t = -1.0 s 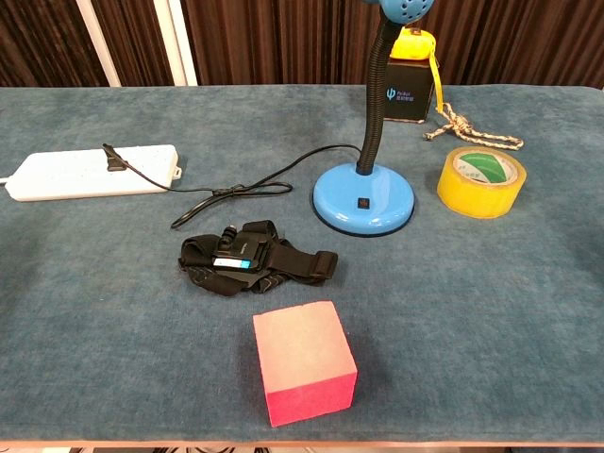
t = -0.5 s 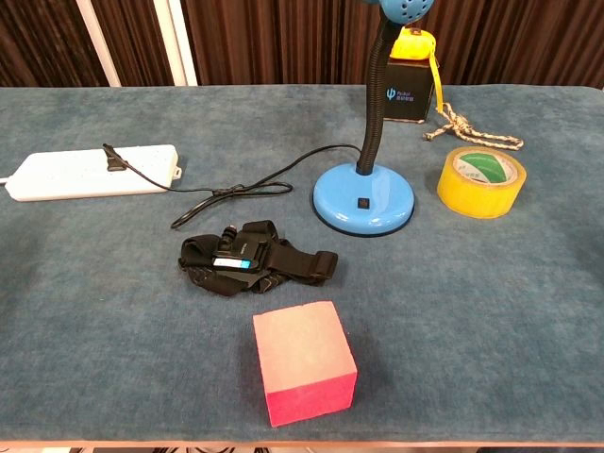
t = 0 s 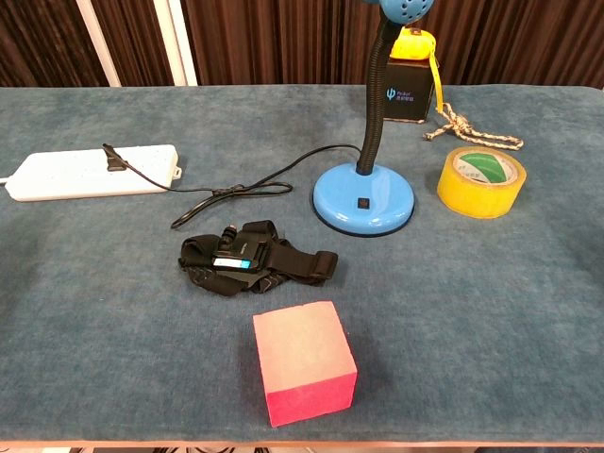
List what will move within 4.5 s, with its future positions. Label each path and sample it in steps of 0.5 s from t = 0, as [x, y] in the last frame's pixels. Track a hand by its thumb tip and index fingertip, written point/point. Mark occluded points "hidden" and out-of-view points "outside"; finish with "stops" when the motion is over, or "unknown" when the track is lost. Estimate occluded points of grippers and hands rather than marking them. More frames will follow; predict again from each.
five-fingered robot hand: outside outside [513, 214]/[462, 158] [438, 220]/[394, 179] [411, 224]/[375, 187] [395, 231]/[362, 203] [396, 238]/[362, 204] [398, 243]/[361, 205] [401, 232]/[364, 202] [557, 190]/[518, 110]

